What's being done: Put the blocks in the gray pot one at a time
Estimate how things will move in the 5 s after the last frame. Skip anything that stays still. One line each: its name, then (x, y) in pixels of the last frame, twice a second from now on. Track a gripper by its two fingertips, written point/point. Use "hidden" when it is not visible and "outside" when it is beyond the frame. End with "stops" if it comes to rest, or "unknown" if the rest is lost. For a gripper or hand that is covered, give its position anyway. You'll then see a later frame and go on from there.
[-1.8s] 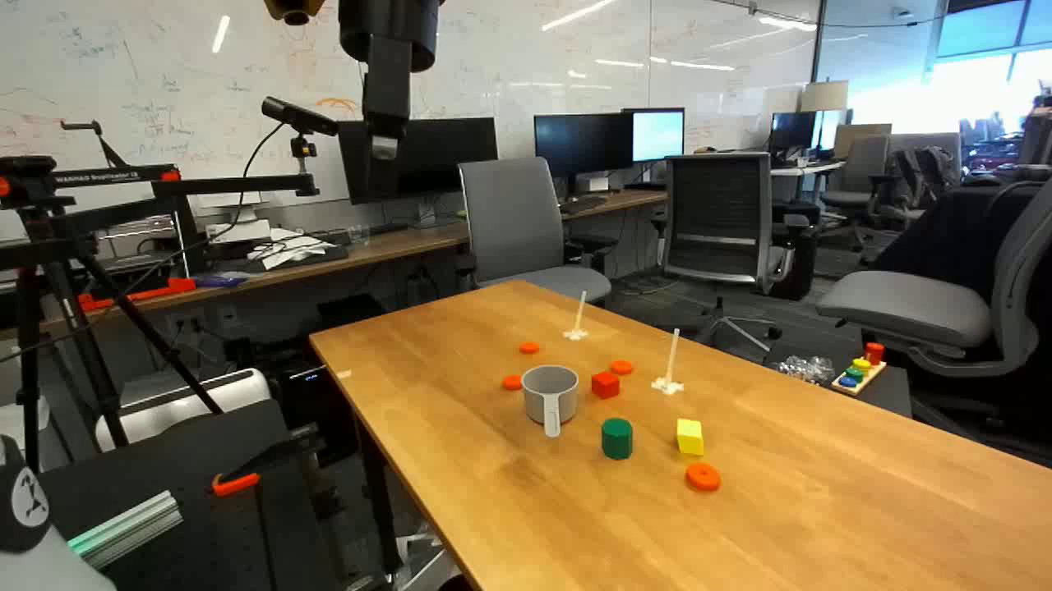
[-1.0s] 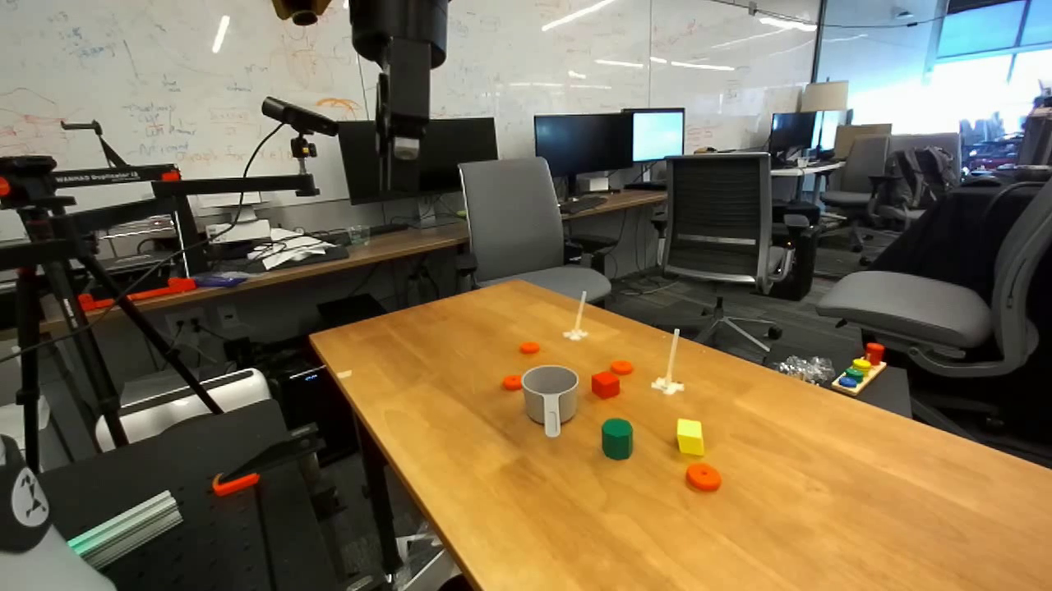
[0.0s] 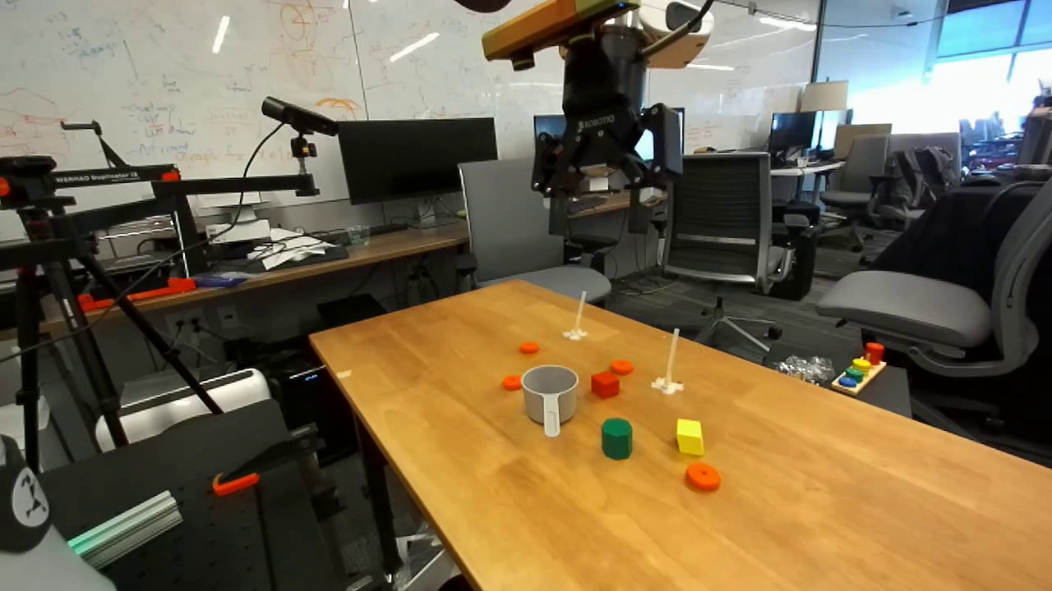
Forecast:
gripper: (639, 234)/(563, 237) (642, 257)/(563, 256) (654, 289)/(579, 287) (654, 339)/(584, 336) (666, 369)/(598, 366) (669, 382)/(601, 378) (648, 387)/(583, 377) (648, 389)/(583, 378) (652, 425)/(587, 411) (656, 449)/(591, 431) (643, 461)/(597, 448)

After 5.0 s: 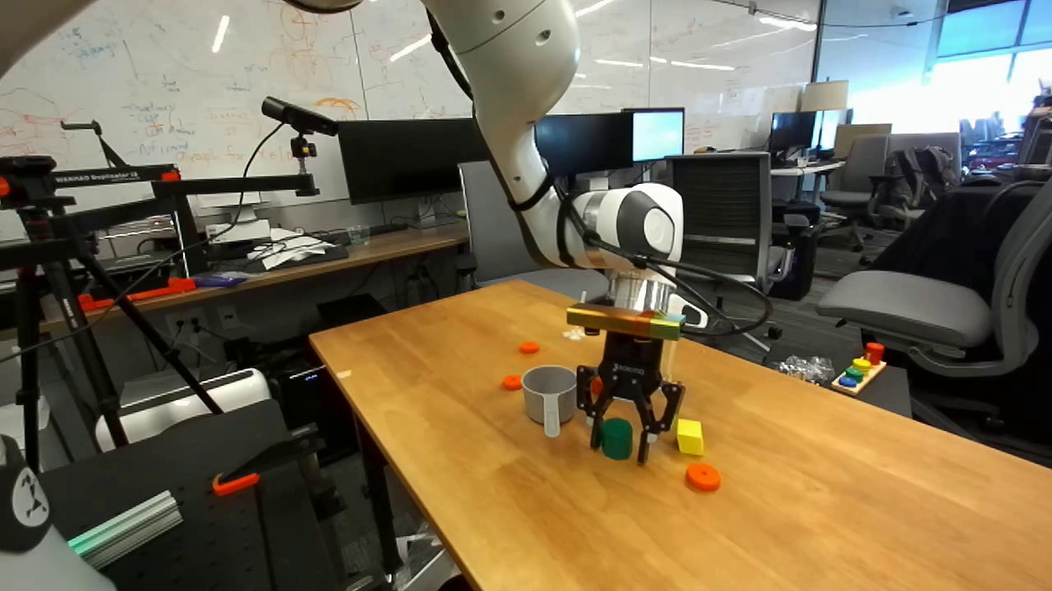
green cylinder block: (616, 438) (620, 437) (598, 395) (578, 359) (561, 354) (542, 374) (535, 391) stops
gripper: (643, 461)/(597, 448) (633, 457)/(604, 449) (614, 423)/(587, 417) (593, 367)/(567, 363) (575, 374)/(549, 368) (550, 378)/(525, 373) (560, 375)/(515, 367) (611, 381)/(553, 372) (693, 379)/(623, 378) (750, 383)/(675, 386) (739, 410)/(670, 409)

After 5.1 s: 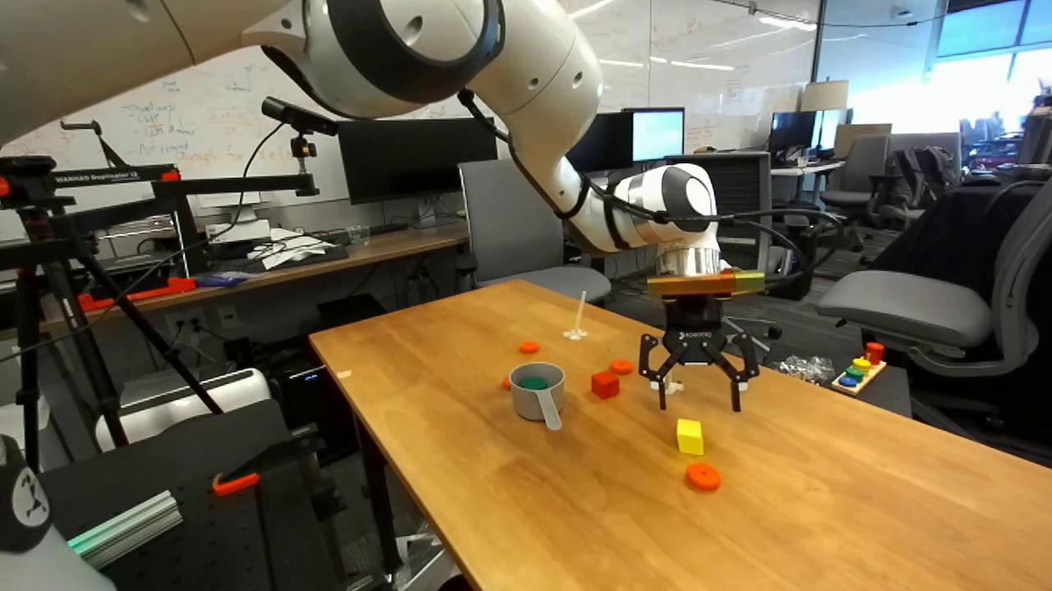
green cylinder block: (534, 391) (534, 391) (534, 391) (534, 391) (534, 391) (534, 391) (526, 389) (510, 386) stops
yellow cube block: (690, 437) (690, 437) (690, 437) (700, 438) (702, 428) (646, 396) (585, 379) (533, 382) (519, 376) (510, 378) (501, 379)
gray pot with handle: (537, 394) (537, 394) (537, 394) (537, 394) (537, 394) (537, 394) (526, 392) (505, 389) stops
gripper: (736, 412)/(668, 411) (726, 418)/(658, 413) (726, 444)/(665, 436) (716, 461)/(690, 456) (717, 451)/(691, 448) (673, 395)/(650, 393) (593, 400)/(571, 397) (539, 399)/(518, 397) (530, 393)/(508, 391) (525, 381)/(504, 380) (524, 360)/(492, 359)

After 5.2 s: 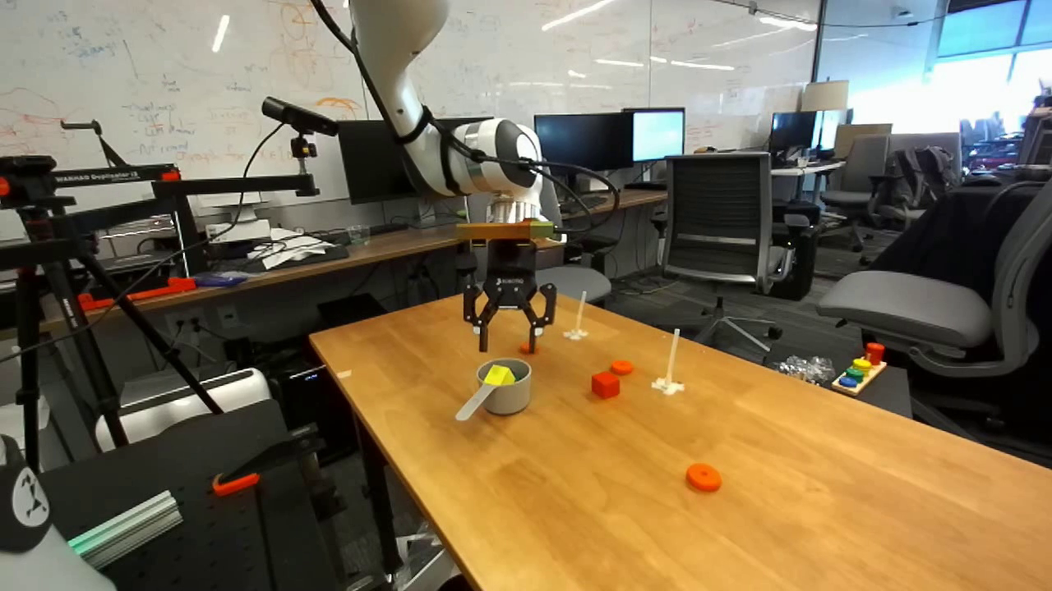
gripper: (532, 353)/(487, 352) (554, 350)/(498, 349) (594, 350)/(538, 344) (578, 357)/(531, 345) (581, 363)/(550, 345) (619, 354)/(596, 336) (619, 369)/(596, 351) (614, 380)/(588, 362) (619, 386)/(591, 369) (616, 399)/(593, 386) (611, 397)/(598, 390)

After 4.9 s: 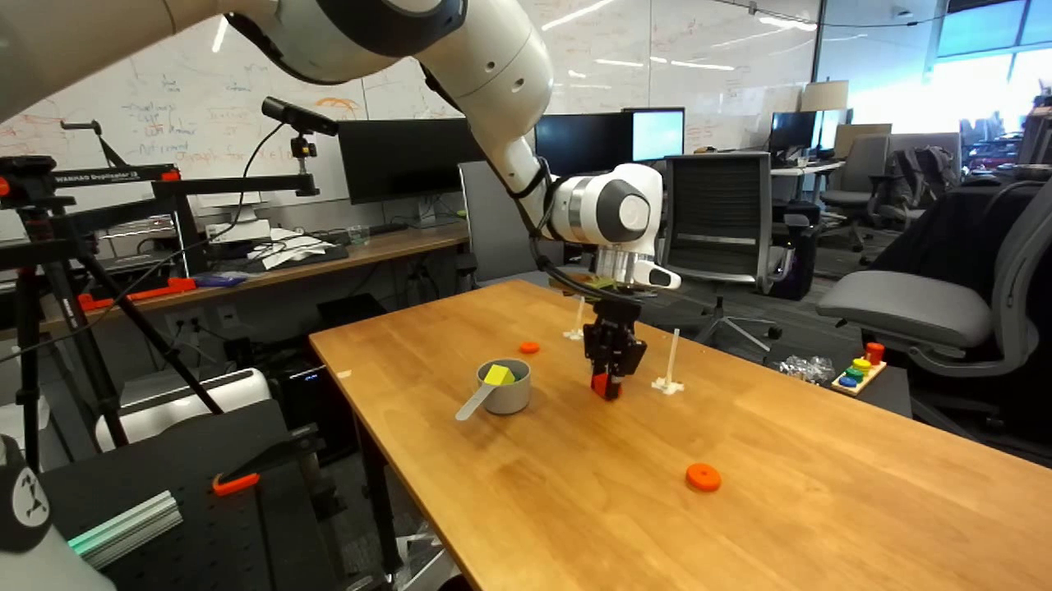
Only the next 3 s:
red cube block: (605, 386) (580, 378) (563, 362) (546, 346) (528, 330) (514, 340) (510, 360)
gripper: (611, 397)/(599, 390) (591, 388)/(576, 384) (562, 368)/(547, 365) (560, 352)/(545, 350) (537, 340)/(522, 338) (520, 350)/(505, 347) (517, 363)/(497, 357)

